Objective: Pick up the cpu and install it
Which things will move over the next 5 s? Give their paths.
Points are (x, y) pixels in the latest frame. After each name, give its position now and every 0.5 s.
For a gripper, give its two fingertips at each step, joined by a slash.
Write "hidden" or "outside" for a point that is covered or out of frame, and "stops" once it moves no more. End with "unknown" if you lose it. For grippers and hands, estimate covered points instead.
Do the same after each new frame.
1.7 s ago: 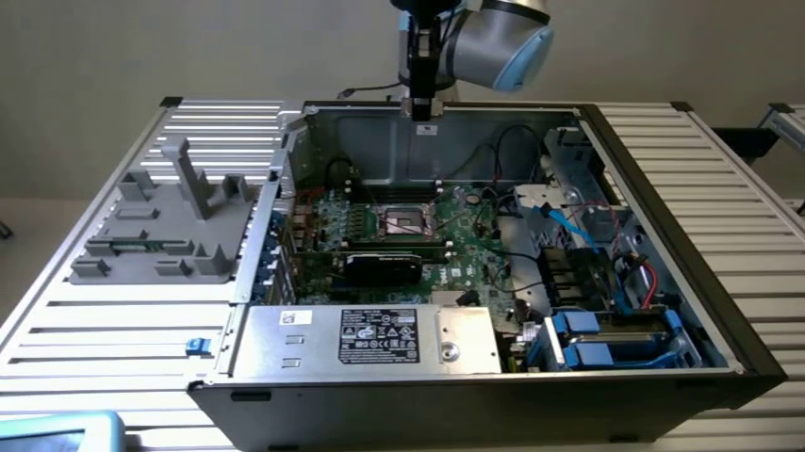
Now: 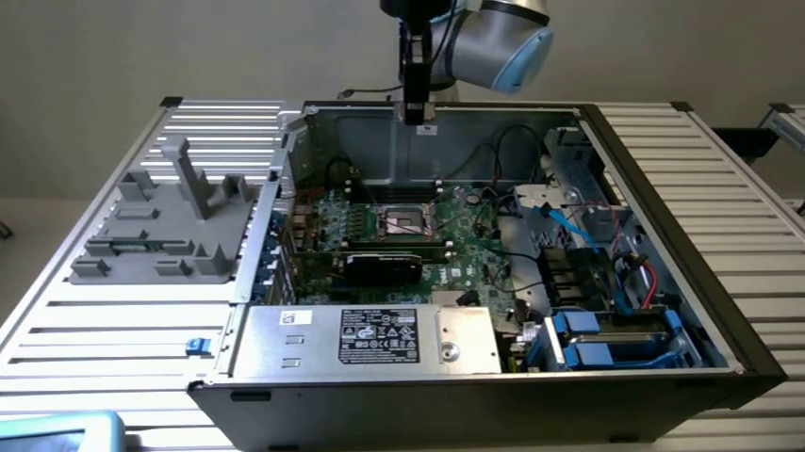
square silver CPU chip: (415, 112) (414, 118) (413, 123) (413, 129) (413, 136) (413, 143) (413, 149) (412, 157) (411, 165) (411, 172) (411, 178)
gripper: (414, 123)/(413, 103) (413, 129)/(412, 108) (413, 135)/(411, 115) (413, 141)/(411, 121) (412, 148)/(411, 127) (412, 154)/(410, 133) (412, 161)/(410, 140) (412, 169)/(410, 148) (411, 177)/(410, 155) (411, 183)/(410, 161) (411, 189)/(409, 167)

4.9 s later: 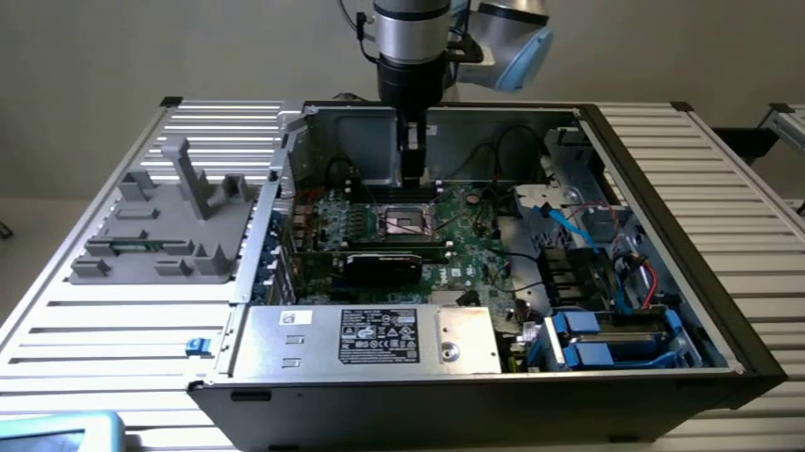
square silver CPU chip: (411, 177) (411, 183) (410, 189) (409, 195) (409, 201) (408, 206) (407, 210) (405, 213) stops
gripper: (411, 188)/(409, 166) (410, 194)/(409, 172) (410, 200)/(408, 178) (410, 205)/(408, 183) (409, 210)/(408, 188) (408, 214)/(407, 192) (407, 218)/(406, 196) (405, 220)/(404, 198) stops

